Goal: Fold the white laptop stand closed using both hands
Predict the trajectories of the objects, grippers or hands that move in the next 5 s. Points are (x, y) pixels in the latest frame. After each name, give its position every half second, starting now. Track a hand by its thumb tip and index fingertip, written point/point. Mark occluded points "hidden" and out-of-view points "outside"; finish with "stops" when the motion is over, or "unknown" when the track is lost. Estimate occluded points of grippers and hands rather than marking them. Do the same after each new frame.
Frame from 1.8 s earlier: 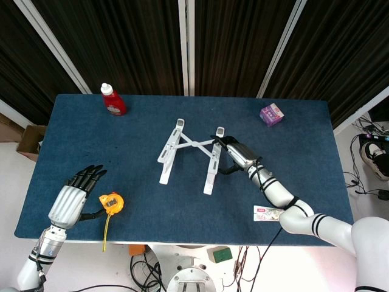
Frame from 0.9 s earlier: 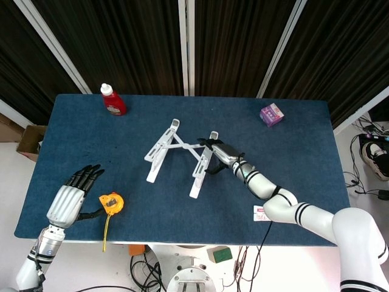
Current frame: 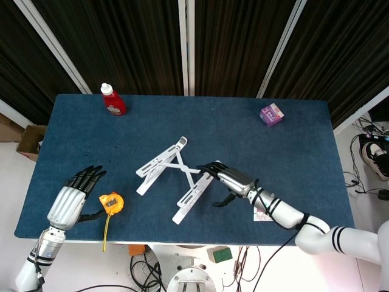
white laptop stand: (179, 178) (179, 178) (179, 176) (199, 164) (204, 156) (205, 156) (206, 154) (209, 154) stops
left robot hand: (105, 211)/(106, 172) (101, 213)/(101, 174) (100, 215)/(100, 176) (101, 215)/(101, 176) (100, 215)/(100, 176) (103, 214)/(104, 176) (104, 213)/(105, 175) (104, 213)/(105, 175) (103, 214)/(104, 175) (99, 215)/(100, 176) (95, 216)/(94, 177)
right robot hand: (213, 204)/(198, 168) (190, 210)/(174, 173) (200, 187)/(188, 173) (226, 145)/(219, 131) (231, 143)/(231, 115) (226, 168)/(220, 137) (221, 178)/(214, 149) (221, 175)/(215, 149) (210, 172)/(204, 146) (185, 159)/(180, 136) (185, 158)/(181, 133)

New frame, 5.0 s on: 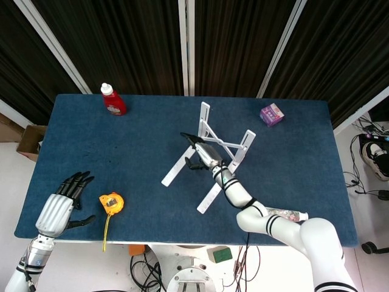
white laptop stand: (211, 154) (211, 154) (211, 154) (207, 162) (204, 169) (204, 170) (204, 170) (204, 170) (204, 170) (201, 175) (199, 179)
left robot hand: (95, 216)/(94, 177) (96, 215)/(96, 177) (101, 214)/(102, 176) (100, 209)/(102, 170) (117, 192)/(127, 155) (153, 173)/(169, 140) (173, 165)/(188, 133) (165, 162)/(182, 130) (171, 169)/(186, 136) (173, 173)/(190, 141) (178, 177)/(194, 145)
right robot hand: (185, 158)/(181, 133) (217, 173)/(213, 134) (245, 166)/(247, 126) (244, 189)/(241, 149) (243, 204)/(234, 169) (250, 191)/(242, 167) (244, 178)/(239, 161) (243, 177)/(236, 160) (238, 176)/(230, 158) (231, 176)/(223, 158) (223, 178)/(215, 159)

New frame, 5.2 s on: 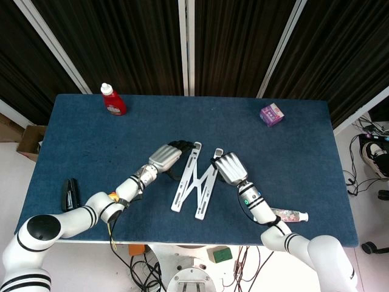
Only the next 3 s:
left robot hand: (181, 179)/(196, 147) (151, 172)/(162, 135) (137, 178)/(146, 141) (135, 177)/(143, 140) (129, 176)/(137, 139) (88, 190)/(89, 151) (64, 198)/(60, 158)
right robot hand: (220, 178)/(211, 160) (211, 195)/(185, 170) (196, 191)/(174, 177) (195, 189)/(171, 178) (202, 190)/(180, 178) (273, 194)/(270, 165) (315, 196)/(324, 157)

